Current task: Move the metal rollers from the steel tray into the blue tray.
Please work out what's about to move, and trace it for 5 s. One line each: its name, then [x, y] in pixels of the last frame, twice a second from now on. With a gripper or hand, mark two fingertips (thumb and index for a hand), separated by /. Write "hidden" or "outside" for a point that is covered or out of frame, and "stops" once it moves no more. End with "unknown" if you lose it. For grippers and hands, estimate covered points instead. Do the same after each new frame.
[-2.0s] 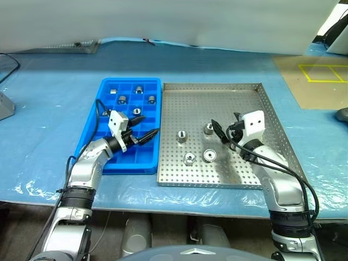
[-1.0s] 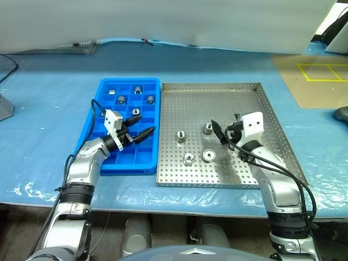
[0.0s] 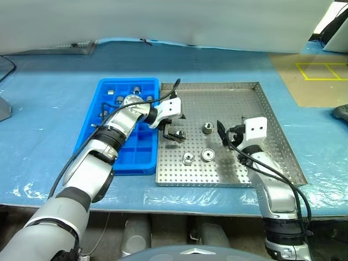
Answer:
metal roller: [180, 136] [177, 135] [176, 135] [176, 135] [152, 129] [128, 123] [108, 126] [114, 121] [122, 125] hidden hidden
metal roller: [188, 158] [185, 158] [185, 158] [184, 158] [189, 159] [194, 160] [201, 162] [208, 163] [209, 163] [202, 161] [189, 158]
metal roller: [208, 155] [204, 154] [204, 154] [203, 154] [209, 156] [214, 158] [222, 160] [228, 164] [229, 164] [223, 160] [209, 155]
metal roller: [207, 128] [203, 128] [203, 128] [202, 128] hidden hidden hidden hidden hidden [223, 132] [209, 128]
metal roller: hidden hidden hidden hidden hidden hidden [283, 170] [291, 177] [292, 179] hidden hidden
left gripper: [185, 117]/[185, 140] [182, 132]/[186, 146] [180, 132]/[181, 145] [179, 132]/[177, 144] [155, 126]/[156, 135] [132, 119]/[135, 127] [111, 122]/[119, 127] [116, 117]/[123, 122] [120, 115]/[133, 123] [162, 121]/[167, 136] [184, 141]/[181, 158]
right gripper: [217, 120]/[243, 116] [222, 124]/[249, 122] [223, 125]/[250, 124] [224, 127]/[251, 126] [201, 126]/[221, 118] [177, 126]/[192, 110] [157, 128]/[165, 106] [157, 129]/[166, 108] [161, 129]/[172, 109] [188, 129]/[204, 113] [206, 137]/[227, 125]

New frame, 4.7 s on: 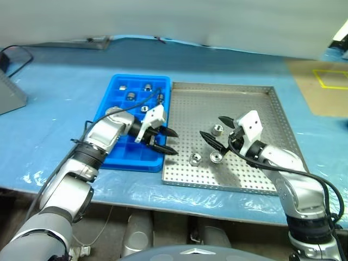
metal roller: hidden [87, 145] [88, 144] [88, 144] hidden hidden hidden hidden hidden [101, 134] [91, 141]
metal roller: [195, 159] [185, 157] [182, 156] [181, 155] [170, 144] [154, 128] [138, 113] [147, 111] [138, 115] [123, 119] [108, 126]
metal roller: [216, 157] [205, 154] [201, 153] [201, 152] [209, 155] [222, 160] [235, 165] [235, 164] [226, 161] [215, 156] [203, 152]
metal roller: [217, 130] [204, 127] [199, 126] [199, 126] hidden hidden hidden hidden hidden [211, 127] [205, 126]
metal roller: hidden [225, 139] [225, 140] [225, 139] hidden hidden hidden hidden hidden [238, 143] [228, 140]
left gripper: [178, 136]/[178, 153] [188, 144]/[183, 161] [190, 149]/[183, 166] [186, 151]/[180, 164] [174, 141]/[172, 151] [156, 125]/[159, 133] [139, 109]/[146, 114] [149, 107]/[156, 114] [173, 115]/[176, 127] [200, 125]/[199, 142] [214, 138]/[211, 159]
right gripper: [200, 132]/[219, 117] [210, 141]/[233, 130] [215, 144]/[240, 135] [213, 143]/[237, 132] [201, 139]/[221, 125] [183, 132]/[198, 116] [165, 126]/[175, 106] [169, 127]/[182, 108] [190, 130]/[206, 114] [214, 133]/[236, 120] [229, 142]/[256, 133]

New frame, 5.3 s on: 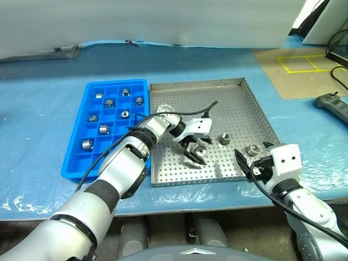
metal roller: [88, 145] [88, 145] hidden hidden hidden [130, 123] [130, 123] [129, 126] [104, 135] [97, 140] [94, 141]
metal roller: [104, 129] [104, 129] [116, 124] [127, 119] [140, 115] [147, 114] [147, 114] hidden [115, 123] [113, 126] [111, 125]
metal roller: [201, 152] [201, 154] [175, 141] [150, 128] [130, 122] [127, 134] [136, 143] [138, 144] [115, 155] [109, 159] [108, 161]
metal roller: hidden [199, 125] hidden hidden hidden hidden hidden [237, 137] [213, 128] [206, 126] [203, 125]
metal roller: [225, 139] [226, 139] hidden hidden hidden hidden hidden [263, 158] [240, 144] [233, 141] [231, 140]
metal roller: [254, 150] [254, 150] hidden hidden hidden [298, 181] [297, 181] hidden hidden hidden hidden
left gripper: [211, 143]/[206, 164] [207, 152]/[203, 166] [181, 138]/[181, 149] [155, 124]/[159, 133] [135, 117]/[142, 123] [133, 128]/[139, 136] [136, 129]/[147, 142] [179, 101]/[186, 116] [209, 108]/[217, 124] [210, 115]/[218, 125] [207, 118]/[212, 126]
right gripper: [235, 149]/[263, 141] [236, 156]/[264, 149] [213, 143]/[235, 132] [191, 130]/[207, 114] [169, 122]/[180, 102] [169, 127]/[179, 106] [172, 128]/[183, 108] [195, 117]/[212, 99] [221, 129]/[245, 116] [228, 134]/[255, 124] [226, 134]/[253, 124]
human hand: outside outside outside outside outside outside outside outside outside [92, 121]/[105, 120] [105, 121]/[114, 122]

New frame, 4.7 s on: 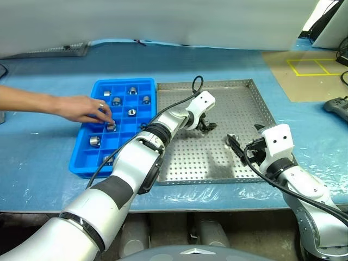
metal roller: [95, 141] [94, 142] [93, 142] [95, 141] [104, 136] [110, 132] hidden hidden [116, 128] [107, 134] [97, 139]
metal roller: [111, 127] [111, 124] [126, 129] [203, 163] [241, 168] [249, 174] [251, 176] [250, 174] [248, 172] [240, 168] [232, 164]
metal roller: [108, 160] [107, 161] [107, 161] [108, 160] hidden [126, 149] [132, 145] [130, 146] [128, 147] hidden hidden
metal roller: [204, 126] [202, 125] [202, 121] [212, 105] [171, 96] [140, 107] [136, 107] [140, 111] [135, 115] [125, 120] [115, 124]
left gripper: [209, 117]/[216, 125] [205, 118]/[210, 126] [205, 117]/[207, 124] [215, 102]/[220, 110] [174, 93]/[179, 99] [141, 103]/[148, 111] [138, 104]/[145, 111] [142, 104]/[151, 111] [149, 100]/[163, 110] [176, 106]/[186, 119] [203, 112]/[210, 128]
right gripper: [227, 134]/[254, 125] [225, 133]/[251, 124] [220, 131]/[246, 121] [209, 122]/[233, 111] [194, 116]/[213, 102] [177, 121]/[192, 104] [176, 125]/[190, 107] [180, 126]/[195, 109] [186, 128]/[202, 112] [202, 138]/[222, 123] [219, 147]/[242, 135]
human hand: [103, 122]/[114, 123] [106, 120]/[114, 121] [100, 121]/[107, 122] [63, 134]/[71, 136] outside outside outside outside outside outside outside

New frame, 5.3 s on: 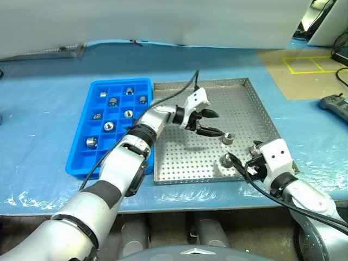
metal roller: [91, 142] [94, 141] [98, 139] [100, 138] [100, 138] [101, 138] [101, 138] [97, 138] [109, 132] [124, 123] [124, 123]
metal roller: [227, 161] [233, 163] [240, 166] [242, 167] [242, 168] [241, 168] [240, 168] [239, 167] [250, 176] hidden hidden
metal roller: hidden hidden hidden hidden hidden hidden hidden hidden [120, 152] [133, 144] [133, 144]
metal roller: [109, 127] [112, 126] [115, 124] [117, 124] [117, 124] [117, 123] [117, 123] hidden [126, 118] [142, 113] [142, 113]
metal roller: [228, 139] [230, 140] [233, 141] [235, 141] [236, 140] [237, 139] [239, 138] [229, 125] [188, 110] [162, 111] [170, 111]
metal roller: [256, 150] [258, 151] [262, 153] hidden hidden hidden hidden [262, 152] hidden [292, 171] [293, 171]
left gripper: [219, 116]/[224, 134] [209, 123]/[211, 143] [203, 131]/[204, 153] [200, 135]/[201, 155] [196, 135]/[198, 155] [193, 135]/[195, 155] [192, 132]/[194, 152] [181, 122]/[184, 141] [139, 107]/[149, 122] [128, 113]/[141, 128] [135, 113]/[148, 128]
right gripper: [228, 153]/[253, 141] [233, 151]/[254, 137] [240, 145]/[258, 128] [238, 140]/[254, 124] [235, 141]/[247, 129] [232, 142]/[241, 133] [231, 141]/[241, 134] [221, 129]/[230, 120] [182, 116]/[188, 105] [158, 119]/[163, 107] [165, 119]/[171, 107]

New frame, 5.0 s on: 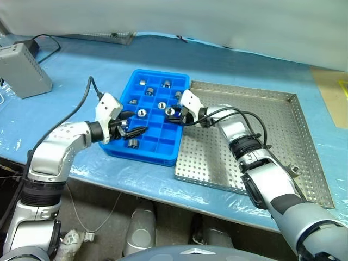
metal roller: [124, 123] [116, 127] [108, 130] [103, 133] [103, 134] hidden [109, 131] [129, 122] [136, 120] hidden hidden
metal roller: hidden hidden hidden [243, 170] [243, 170] [241, 169] [249, 175] [260, 185] hidden [265, 187] [250, 173]
metal roller: [133, 144] hidden hidden hidden hidden hidden [121, 151] [138, 142] [144, 140] [139, 142] [122, 149]
metal roller: [142, 113] hidden hidden hidden hidden hidden [127, 119] [146, 113] [153, 112] [148, 113] hidden
metal roller: [170, 111] hidden hidden hidden hidden hidden [158, 120] [176, 117] [183, 118] [178, 118] hidden
metal roller: [293, 171] [284, 165] [276, 158] [271, 153] [272, 153] [268, 147] [203, 118] [171, 133] [175, 148] [170, 149] [152, 151]
left gripper: [135, 113]/[148, 128] [158, 115]/[168, 131] [180, 116]/[187, 134] [198, 117]/[203, 136] [195, 118]/[200, 136] [189, 115]/[194, 133] [152, 95]/[160, 111] [133, 112]/[145, 127] [135, 110]/[147, 126] [165, 107]/[172, 124] [188, 114]/[195, 132]
right gripper: [165, 119]/[171, 107] [197, 130]/[207, 118] [229, 141]/[242, 129] [258, 152]/[274, 142] [259, 154]/[273, 145] [257, 150]/[268, 142] [194, 124]/[202, 113] [165, 140]/[168, 128] [168, 152]/[169, 134] [201, 147]/[207, 129] [231, 161]/[241, 144]

